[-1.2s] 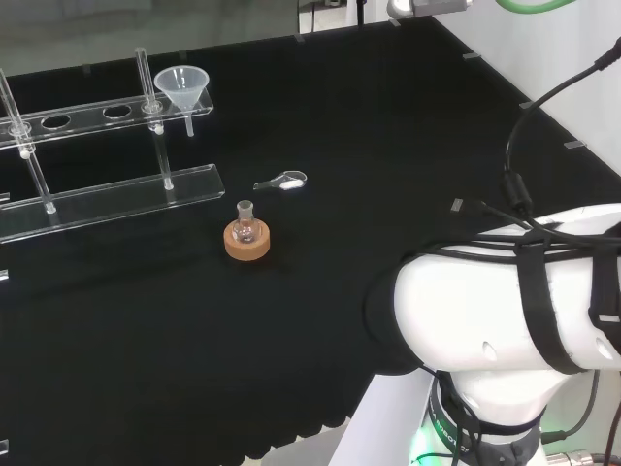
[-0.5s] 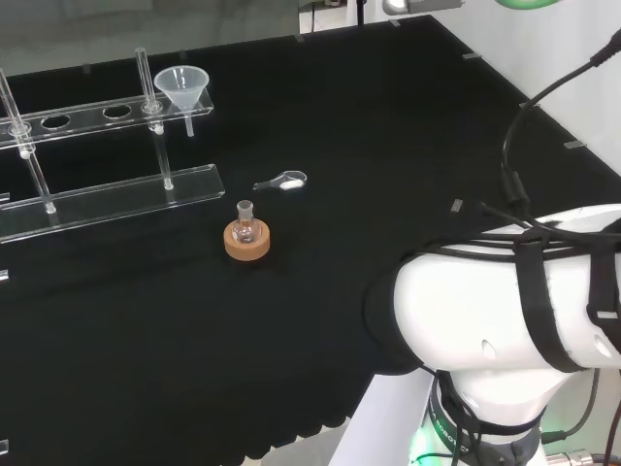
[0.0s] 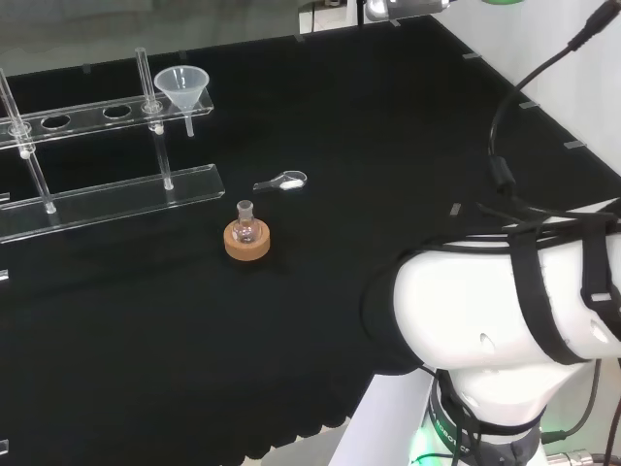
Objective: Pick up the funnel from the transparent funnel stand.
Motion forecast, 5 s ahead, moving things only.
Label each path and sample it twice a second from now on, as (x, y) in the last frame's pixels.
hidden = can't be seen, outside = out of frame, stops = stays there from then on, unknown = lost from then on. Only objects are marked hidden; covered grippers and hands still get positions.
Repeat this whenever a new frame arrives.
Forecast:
robot's hand: outside outside outside (220, 18) (170, 33) (161, 61) (168, 78) (171, 78) (168, 81) (179, 90) (186, 94)

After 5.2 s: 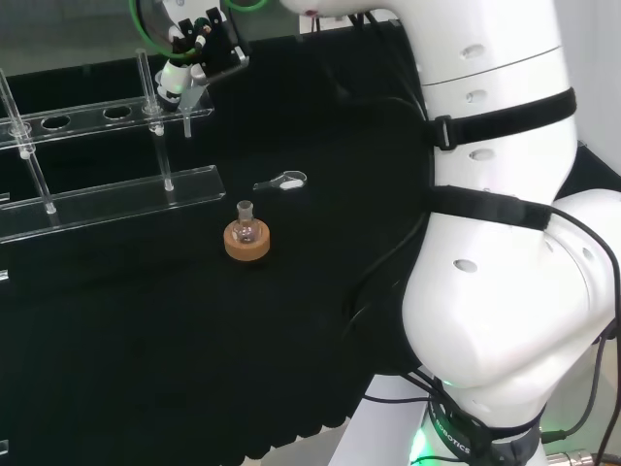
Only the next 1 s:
translucent plastic funnel: (184, 92) (184, 66) (183, 39)
robot's hand: (188, 94) (185, 60) (188, 31)

